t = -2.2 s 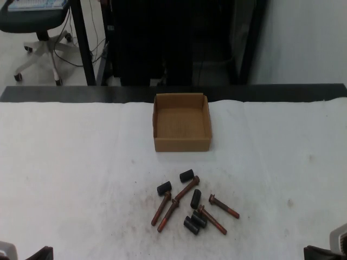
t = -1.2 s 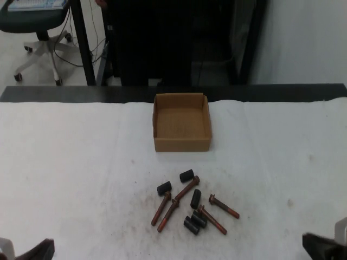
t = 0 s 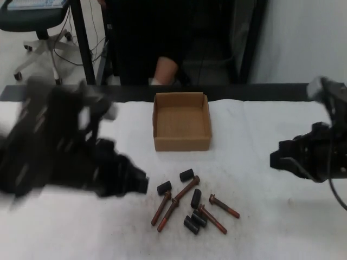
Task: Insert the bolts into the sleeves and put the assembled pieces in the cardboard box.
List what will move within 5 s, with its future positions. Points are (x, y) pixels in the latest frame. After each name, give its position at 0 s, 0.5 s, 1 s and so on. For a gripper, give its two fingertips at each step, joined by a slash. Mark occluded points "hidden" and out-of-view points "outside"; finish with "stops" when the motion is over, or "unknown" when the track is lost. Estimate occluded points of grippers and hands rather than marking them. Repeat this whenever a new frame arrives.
rusty bolt: (162, 208) (162, 208) (162, 208) (162, 208) (162, 208) (162, 208) (163, 208) (157, 200) (147, 188) (136, 176) (127, 164)
left gripper: (146, 183)/(142, 175) (150, 166)/(146, 160) (159, 160)/(148, 156) (172, 206)/(159, 200) (168, 208)/(157, 203) (168, 211)/(157, 205) (170, 210)/(161, 205) (163, 199)/(157, 194) (153, 183)/(148, 177) (142, 167)/(138, 160) (133, 154)/(128, 147)
right gripper: (271, 164)/(272, 155) (262, 147)/(264, 140) (252, 123)/(254, 114) (251, 126)/(253, 116) (251, 127)/(253, 118) (251, 127)/(253, 118) (251, 127)/(253, 118) (244, 128)/(245, 119) (232, 130)/(233, 120) (220, 131)/(220, 122) (205, 144)/(205, 135)

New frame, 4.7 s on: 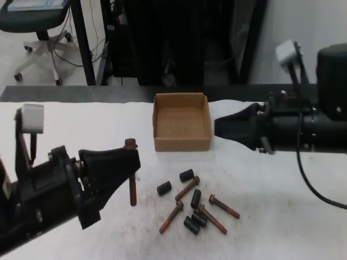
rusty bolt: (132, 171) (123, 159) (114, 146) (106, 134) (104, 132) (104, 132) (104, 133) (105, 137) (105, 141) (105, 145) (105, 145)
left gripper: (138, 161)/(134, 153) (130, 150)/(123, 143) (121, 138)/(113, 132) (113, 127)/(102, 121) (111, 126)/(101, 120) (111, 126)/(101, 120) (111, 127)/(101, 121) (112, 131)/(102, 125) (112, 135)/(102, 129) (113, 139)/(103, 133) (113, 139)/(103, 133)
right gripper: (215, 132)/(215, 122) (199, 151)/(197, 143) (183, 171)/(179, 163) (167, 191)/(162, 183) (170, 194)/(165, 184) (181, 193)/(177, 181) (190, 198)/(185, 187) (189, 209)/(189, 198) (189, 220)/(194, 209) (188, 229)/(198, 219) (185, 225)/(195, 216)

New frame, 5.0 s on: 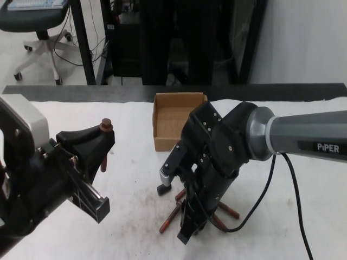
rusty bolt: (105, 145) (103, 143) (103, 143) (103, 143) (101, 128) (120, 120) (160, 77) (178, 60) (169, 31) (173, 37) (174, 44)
black sleeve: (191, 225) (191, 225) (191, 225) (191, 225) (182, 200) (184, 142) (188, 135) (190, 116) (197, 107) (179, 136) (180, 110)
left gripper: (113, 139)/(103, 133) (111, 137)/(101, 131) (111, 136)/(101, 131) (110, 136)/(100, 130) (108, 121)/(99, 115) (126, 109)/(116, 102) (168, 62)/(159, 54) (186, 50)/(176, 42) (177, 19)/(166, 12) (182, 26)/(170, 18) (182, 31)/(170, 24)
right gripper: (185, 225)/(195, 216) (189, 233)/(198, 222) (189, 233)/(198, 223) (189, 230)/(196, 222) (178, 205)/(185, 198) (182, 152)/(185, 142) (184, 146)/(190, 134) (185, 127)/(191, 115) (190, 119)/(198, 107) (174, 147)/(182, 134) (174, 123)/(184, 109)

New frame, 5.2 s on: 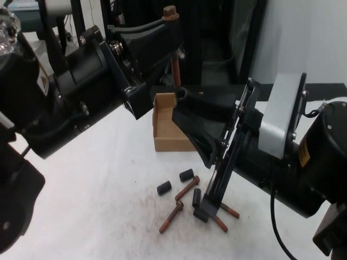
rusty bolt: (174, 47) (181, 52) (181, 52) (181, 52) (181, 57) (183, 67) (175, 81) (152, 102) (151, 100) (151, 100) (146, 88)
black sleeve: (181, 100) (181, 100) (182, 100) (183, 101) (183, 103) (183, 107) (183, 108) (183, 107) (183, 108) (183, 114) (210, 126)
left gripper: (182, 34)/(170, 26) (190, 39)/(178, 31) (190, 39)/(178, 31) (190, 39)/(178, 31) (191, 43)/(179, 35) (193, 54)/(181, 46) (193, 70)/(181, 60) (192, 94)/(181, 81) (187, 88)/(175, 75) (187, 88)/(175, 74) (177, 76)/(167, 67)
right gripper: (174, 113)/(185, 99) (174, 113)/(185, 99) (175, 114)/(186, 100) (176, 115)/(187, 101) (177, 116)/(187, 102) (176, 119)/(187, 105) (176, 119)/(187, 106) (176, 118)/(187, 104) (176, 118)/(187, 104) (176, 122)/(186, 109) (205, 135)/(213, 125)

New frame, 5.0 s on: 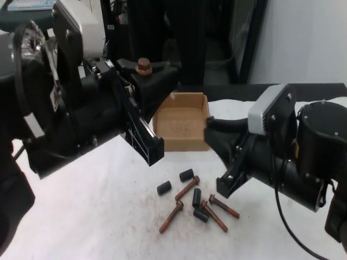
rusty bolt: (146, 88) (158, 155) (179, 177) (171, 182) (168, 183) (168, 183) (168, 183) (168, 183) (167, 183) (162, 189) (152, 202)
black sleeve: (210, 126) (220, 133) (219, 135) (219, 135) (223, 133) (227, 130) (232, 128) (233, 127) (233, 127) (232, 128) (230, 129)
black sleeve: (164, 188) hidden hidden (156, 174) hidden hidden hidden hidden hidden hidden hidden
left gripper: (177, 76)/(167, 67) (169, 154)/(157, 144) (156, 156)/(145, 145) (157, 158)/(144, 145) (162, 167)/(146, 156) (168, 178)/(149, 168) (174, 189)/(151, 181) (172, 190)/(149, 181) (170, 190)/(153, 184) (163, 198)/(156, 195) (152, 211)/(145, 207)
right gripper: (205, 135)/(213, 125) (215, 141)/(223, 131) (214, 142)/(222, 133) (214, 142)/(222, 133) (218, 140)/(225, 131) (222, 138)/(229, 129) (226, 135)/(233, 127) (227, 134)/(234, 126) (227, 134)/(234, 126) (227, 135)/(234, 127) (225, 137)/(232, 128)

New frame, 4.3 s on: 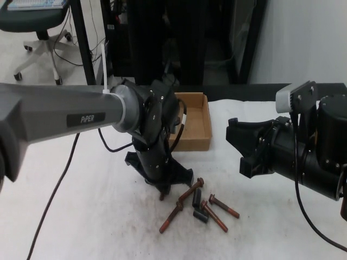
rusty bolt: (166, 184) (156, 196) (146, 209) (147, 219) (147, 219) (147, 219) (147, 219) (147, 219) (149, 220) (158, 165) (179, 2)
black sleeve: (233, 127) (231, 129) (229, 130) (229, 131) (229, 131) (229, 131) (229, 131) (229, 131) (229, 131) (225, 132) (207, 135)
left gripper: (168, 193)/(161, 190) (156, 206)/(149, 202) (145, 219)/(138, 214) (145, 227)/(136, 220) (153, 219)/(142, 214) (153, 220)/(143, 215) (154, 221)/(143, 216) (153, 225)/(144, 219) (152, 224)/(145, 220) (156, 207)/(149, 204) outside
right gripper: (227, 134)/(234, 126) (226, 136)/(233, 128) (224, 137)/(231, 129) (223, 138)/(230, 130) (223, 138)/(230, 130) (223, 138)/(230, 130) (223, 138)/(230, 130) (223, 138)/(230, 130) (223, 138)/(230, 130) (220, 140)/(226, 131) (203, 145)/(208, 134)

